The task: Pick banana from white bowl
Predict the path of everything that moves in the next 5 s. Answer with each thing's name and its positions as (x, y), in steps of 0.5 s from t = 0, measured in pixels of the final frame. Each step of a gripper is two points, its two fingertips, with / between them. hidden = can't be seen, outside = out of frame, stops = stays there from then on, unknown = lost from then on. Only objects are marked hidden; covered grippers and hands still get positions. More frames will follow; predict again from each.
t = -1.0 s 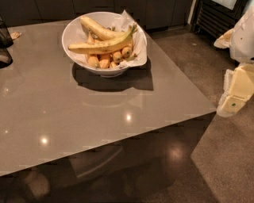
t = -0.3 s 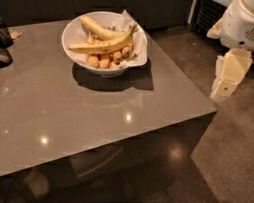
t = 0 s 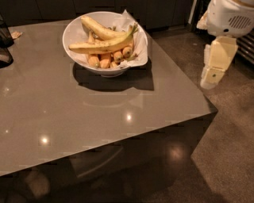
robot gripper: (206, 86)/(198, 27) (203, 82)/(195, 20) (191, 69)/(184, 9) (180, 56)/(174, 0) (179, 54)/(174, 0) (164, 47)/(155, 0) (144, 40)/(133, 0) (130, 41)/(118, 5) (116, 44)/(104, 14) (108, 50)/(96, 24) (104, 54)/(94, 34)

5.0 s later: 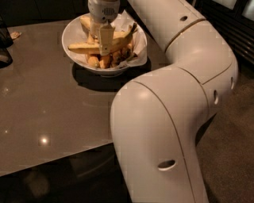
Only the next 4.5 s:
long yellow banana: (104, 45) (104, 45) (104, 45) (103, 46) (104, 44) (108, 41) (112, 47) (112, 52) (106, 46) (100, 46)
robot gripper: (104, 54)/(94, 34) (103, 56)/(94, 39) (103, 58)/(96, 40) (102, 56)/(98, 44) (103, 54)/(99, 42) (105, 51)/(102, 39) (108, 56)/(107, 43) (108, 62)/(107, 48) (102, 58)/(101, 43) (96, 59)/(95, 44)

